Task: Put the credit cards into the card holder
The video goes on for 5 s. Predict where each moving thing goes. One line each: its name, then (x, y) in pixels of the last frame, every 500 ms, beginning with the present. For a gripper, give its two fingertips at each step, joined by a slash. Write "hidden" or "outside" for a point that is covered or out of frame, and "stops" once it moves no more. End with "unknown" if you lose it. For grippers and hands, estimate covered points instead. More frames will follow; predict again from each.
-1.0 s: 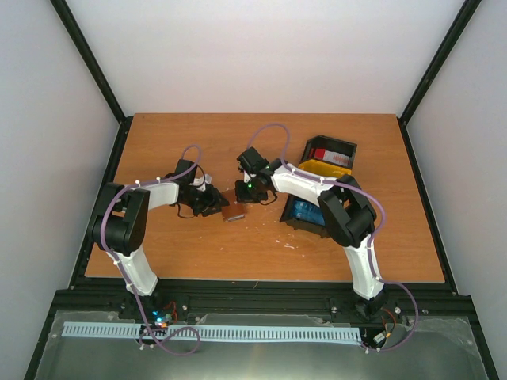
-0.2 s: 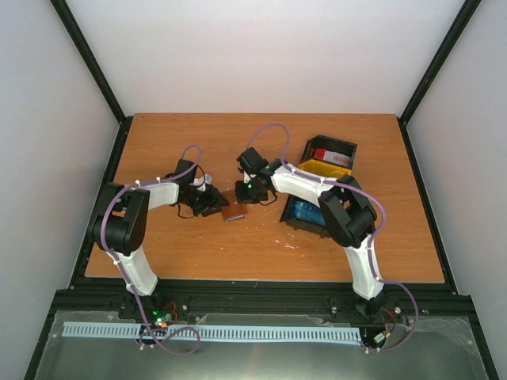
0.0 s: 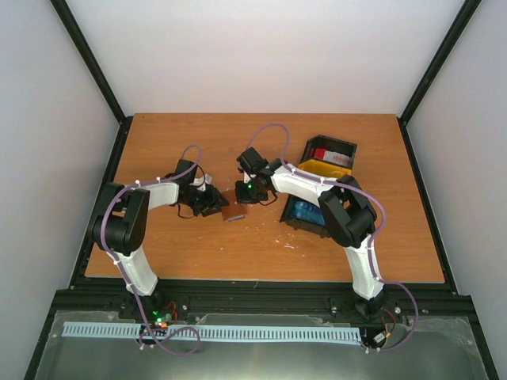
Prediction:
robot's left gripper: (221, 210)/(228, 205) (222, 210)/(228, 205) (222, 210)/(228, 205) (222, 209)/(228, 205) (222, 209)/(228, 205) (222, 209)/(228, 205) (222, 209)/(228, 204) (222, 209)/(229, 204) (209, 201)/(222, 194) (212, 191)/(222, 186) (216, 192)/(222, 188)

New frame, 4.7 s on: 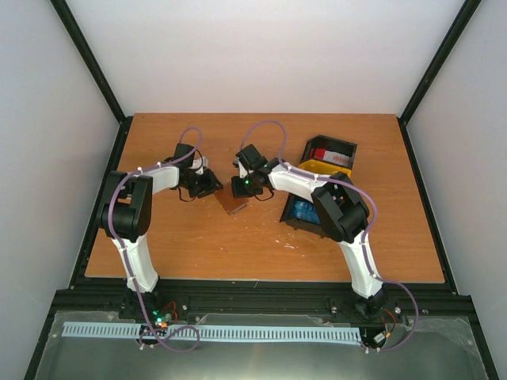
robot's left gripper: (215, 191)/(223, 187) (216, 192)/(222, 188) (216, 192)/(222, 188) (216, 192)/(222, 188) (216, 192)/(222, 188) (216, 192)/(222, 188) (216, 192)/(222, 189) (217, 192)/(222, 189) (214, 192)/(222, 188) (192, 174)/(213, 166) (164, 167)/(190, 164)
robot's right gripper: (234, 194)/(234, 194) (233, 194)/(234, 194) (233, 194)/(233, 194) (233, 196)/(234, 196) (233, 196)/(233, 196) (232, 197)/(233, 197) (233, 197)/(233, 197) (229, 199)/(229, 199) (231, 194)/(237, 193) (269, 185)/(285, 183) (333, 184)/(368, 189)

